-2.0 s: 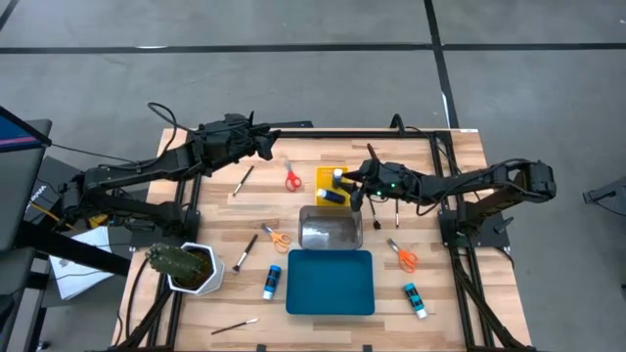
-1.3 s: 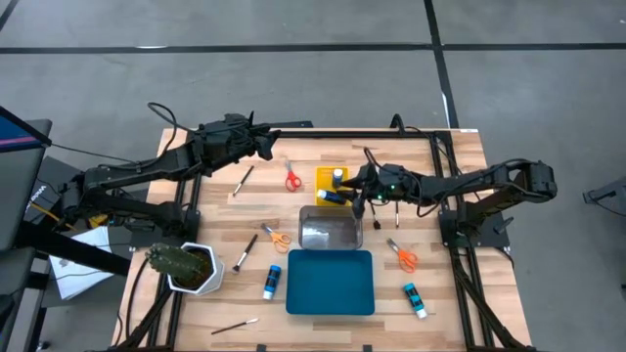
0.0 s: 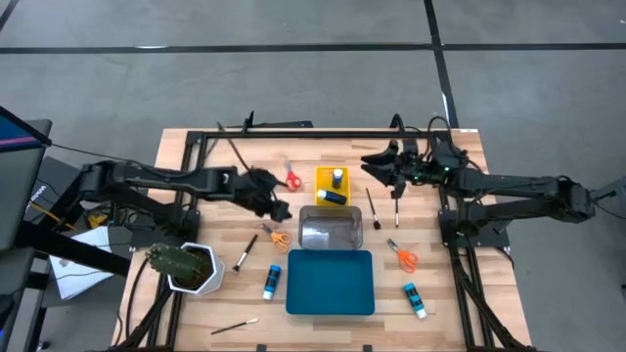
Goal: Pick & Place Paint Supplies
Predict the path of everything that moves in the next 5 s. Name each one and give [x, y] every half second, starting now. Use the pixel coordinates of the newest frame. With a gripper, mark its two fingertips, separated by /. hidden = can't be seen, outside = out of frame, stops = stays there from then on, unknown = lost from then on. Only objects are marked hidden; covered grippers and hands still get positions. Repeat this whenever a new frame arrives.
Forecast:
blue paint bottle: [272, 282] [272, 282] [272, 282] [272, 282] [272, 281] [270, 272] [272, 234] [293, 183] [320, 150] [319, 143] [319, 141]
robot's left gripper: [282, 214]/[291, 218] [270, 256]/[281, 259] [268, 268]/[280, 272] [268, 270]/[281, 274] [269, 269]/[278, 272] [269, 266]/[277, 268] [267, 221]/[274, 221] [286, 164]/[290, 160] [307, 142]/[307, 137] [305, 138]/[305, 132] [306, 136]/[305, 130]
robot's right gripper: [361, 166]/[361, 159] [368, 157]/[368, 150] [368, 157]/[368, 150] [368, 157]/[367, 150] [368, 157]/[367, 150] [368, 157]/[367, 150] [368, 157]/[368, 150] [361, 161]/[363, 150] [342, 151]/[345, 139] [332, 154]/[335, 136] [326, 153]/[330, 134]

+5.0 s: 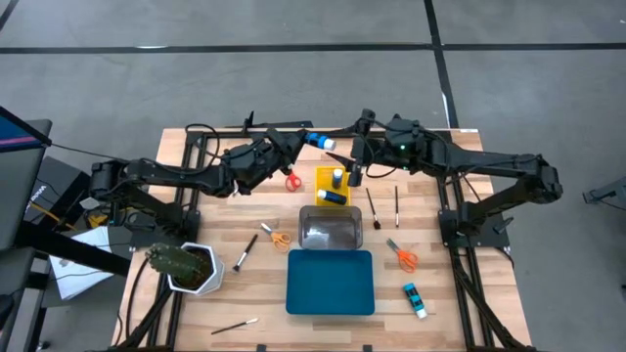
blue paint bottle: [319, 141] [319, 139] [318, 139] [321, 131] [333, 120] [334, 132] [326, 159] [324, 173] [326, 168] [324, 174] [325, 176]
robot's left gripper: [306, 136]/[305, 130] [306, 136]/[305, 130] [306, 136]/[306, 130] [303, 133]/[305, 127] [292, 127]/[296, 124] [264, 114]/[269, 112] [258, 122]/[264, 121] [260, 128]/[267, 127] stops
robot's right gripper: [326, 153]/[330, 134] [326, 149]/[330, 133] [326, 148]/[329, 138] [330, 139]/[333, 131] [340, 129]/[344, 121] [335, 119]/[338, 112] [327, 153]/[329, 147] [321, 168]/[324, 162] [325, 164]/[328, 158] [323, 171]/[325, 165] [327, 174]/[328, 168]

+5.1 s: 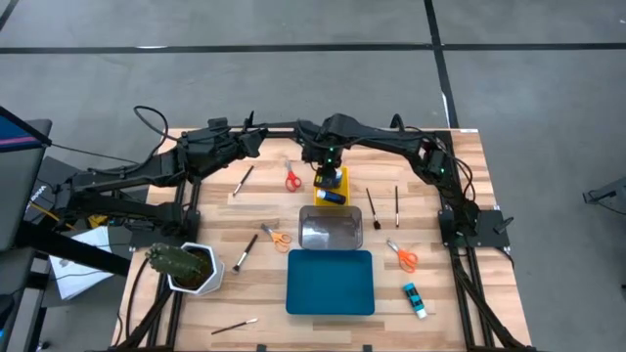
robot's right gripper: [326, 177]/[328, 171] [324, 176]/[326, 170] [324, 175]/[326, 169] [324, 175]/[326, 168] [323, 174]/[325, 166] [318, 163]/[322, 155] [329, 159]/[332, 151] [353, 146]/[357, 139] [381, 149]/[387, 143] [386, 203]/[397, 198] [378, 220]/[388, 217]

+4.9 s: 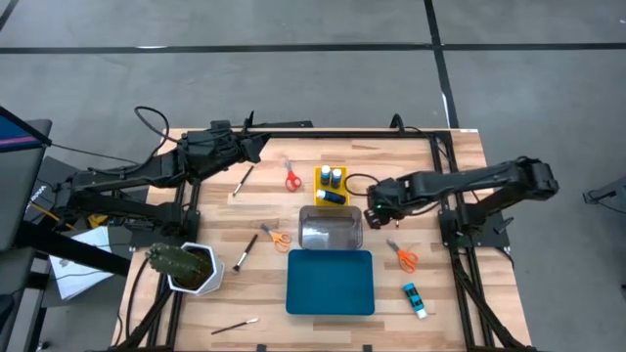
black paintbrush: [373, 209] [373, 209] [373, 209] [373, 210] [374, 208] [377, 205] [382, 202] [372, 212] [372, 216] [361, 226] [346, 244]
robot's right gripper: [380, 218]/[390, 214] [376, 227]/[384, 224] [373, 228]/[381, 225] [374, 228]/[382, 225] [379, 226]/[380, 226] [389, 220]/[390, 220] [397, 221]/[397, 221] [392, 226]/[392, 225] [392, 226]/[392, 225] [383, 234]/[383, 233] [367, 249]/[368, 248]

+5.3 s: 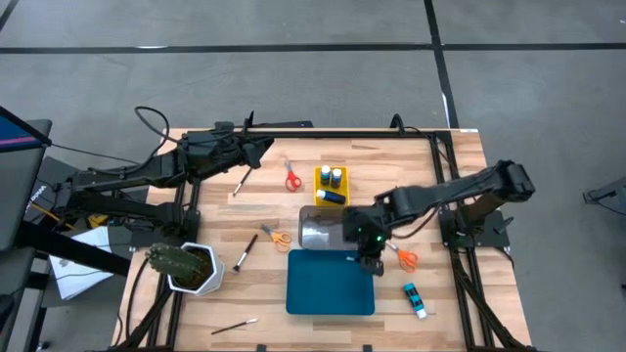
black paintbrush: [337, 256] [333, 277] [328, 286] [328, 293] [329, 293] [332, 274] [331, 244] [329, 229] stops
robot's right gripper: [360, 264]/[360, 263] [356, 285]/[356, 284] [353, 289]/[353, 288] [351, 298]/[351, 297] [353, 297]/[353, 297] [355, 277]/[355, 276] [353, 248]/[353, 248] [351, 233]/[351, 232] stops

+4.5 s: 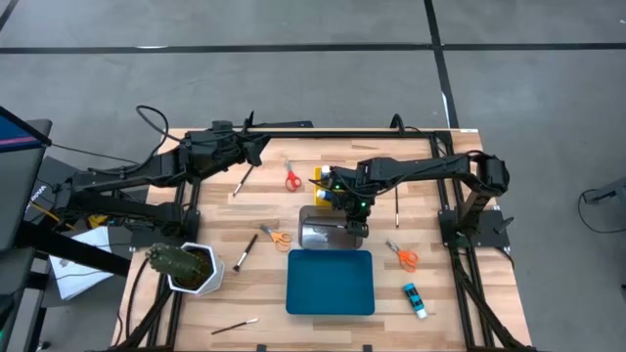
black paintbrush: [329, 226] [329, 226] [329, 230] [328, 239] stops
robot's left gripper: [263, 134]/[270, 136] [263, 134]/[270, 136] [263, 134]/[270, 136] [263, 134]/[270, 136] [263, 134]/[270, 137] [254, 121]/[262, 123] [254, 156]/[264, 160] [241, 179]/[251, 184] [232, 195]/[241, 199] [232, 190]/[241, 194] [232, 189]/[239, 193]
robot's right gripper: [350, 230]/[350, 230] [350, 230]/[351, 229] [349, 230]/[349, 228] [348, 233]/[349, 226] [349, 233]/[350, 225] [356, 226]/[357, 218] [362, 214]/[363, 206] stops

